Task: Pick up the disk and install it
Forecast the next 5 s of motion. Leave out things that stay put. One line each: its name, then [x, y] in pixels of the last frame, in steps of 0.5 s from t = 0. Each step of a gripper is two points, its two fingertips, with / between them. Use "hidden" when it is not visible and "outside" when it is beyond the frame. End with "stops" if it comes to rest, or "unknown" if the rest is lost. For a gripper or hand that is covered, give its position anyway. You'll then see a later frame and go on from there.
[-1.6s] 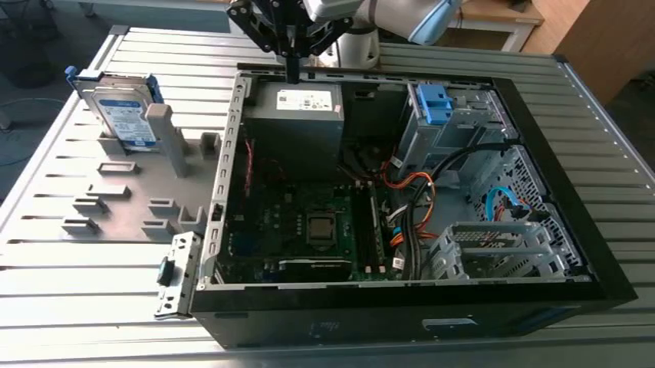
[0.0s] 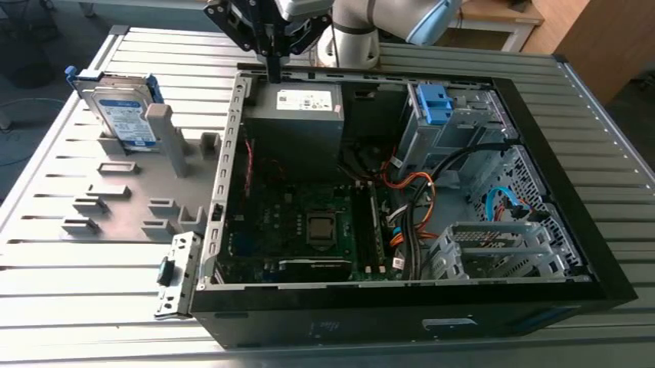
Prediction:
gripper: [280, 81]/[280, 81] [275, 81]/[275, 81] [271, 81]/[271, 81] [267, 81]/[266, 81] [261, 80]/[261, 80] [255, 80]/[254, 80] [249, 80]/[249, 80] [244, 80]/[243, 80] [238, 80]/[237, 79] [232, 79]/[232, 79] [227, 79]/[227, 79]

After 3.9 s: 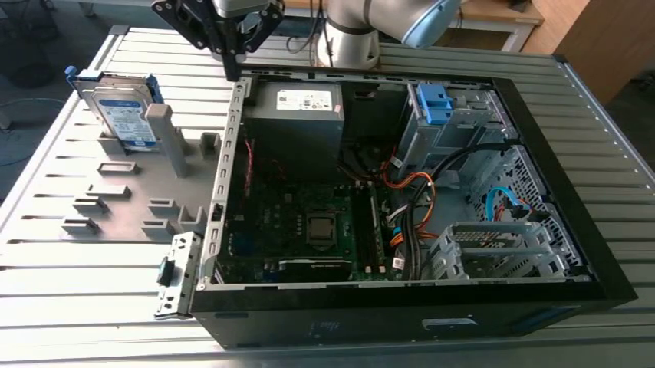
gripper: [239, 80]/[239, 80] [233, 79]/[233, 79] [228, 79]/[228, 79] [223, 79]/[223, 79] [219, 79]/[218, 79] [213, 79]/[213, 79] [208, 78]/[207, 78] [202, 78]/[202, 78] [197, 78]/[197, 78] [192, 78]/[191, 78] [187, 78]/[187, 78]

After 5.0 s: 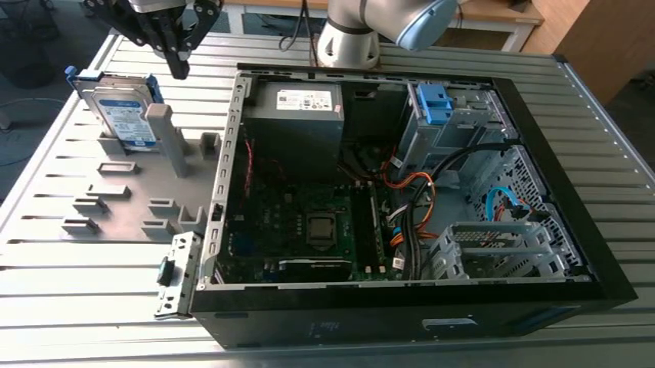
gripper: [187, 78]/[187, 78] [182, 77]/[182, 77] [177, 77]/[176, 77] [171, 77]/[171, 77] [166, 77]/[165, 77] [160, 77]/[160, 77] [155, 76]/[155, 76] [150, 76]/[149, 76] [145, 76]/[144, 76] [139, 76]/[139, 76] [134, 76]/[134, 76]

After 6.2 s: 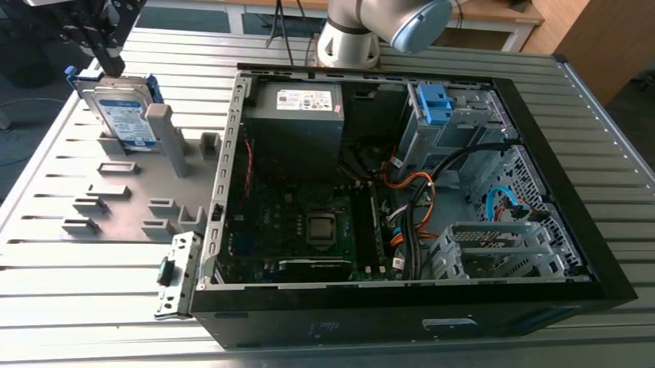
gripper: [122, 75]/[122, 75] [117, 75]/[117, 75] [112, 75]/[112, 75] [107, 75]/[107, 75] [103, 74]/[102, 74] [98, 74]/[98, 74] [94, 74]/[93, 74] [89, 74]/[89, 74] [84, 74]/[84, 74] [79, 74]/[79, 74] [75, 73]/[74, 73]

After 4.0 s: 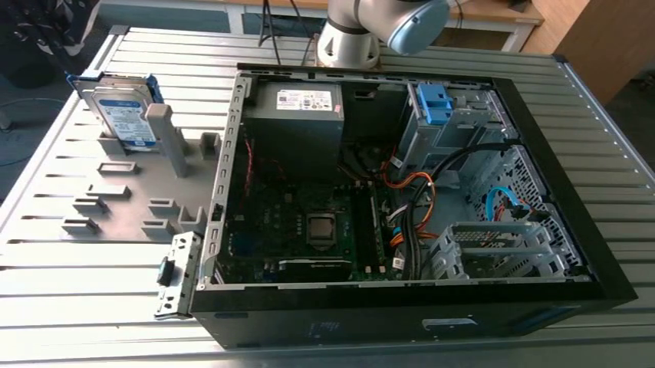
gripper: [84, 74]/[84, 74] [79, 74]/[79, 74] [75, 73]/[74, 73] [70, 73]/[69, 73] [65, 73]/[65, 73] [61, 73]/[60, 73] [57, 73]/[56, 73] [52, 72]/[52, 72] [48, 72]/[48, 72] [45, 72]/[44, 72] [41, 72]/[40, 72]

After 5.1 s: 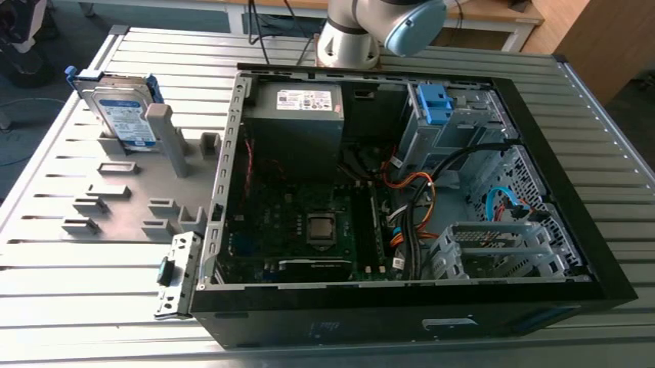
gripper: [40, 72]/[39, 72] [35, 72]/[35, 72] [31, 72]/[30, 72] [27, 71]/[26, 71] [22, 71]/[22, 71] [18, 71]/[18, 71] [14, 71]/[13, 71] [10, 71]/[9, 71] [6, 71]/[6, 71] [3, 71]/[2, 71] outside

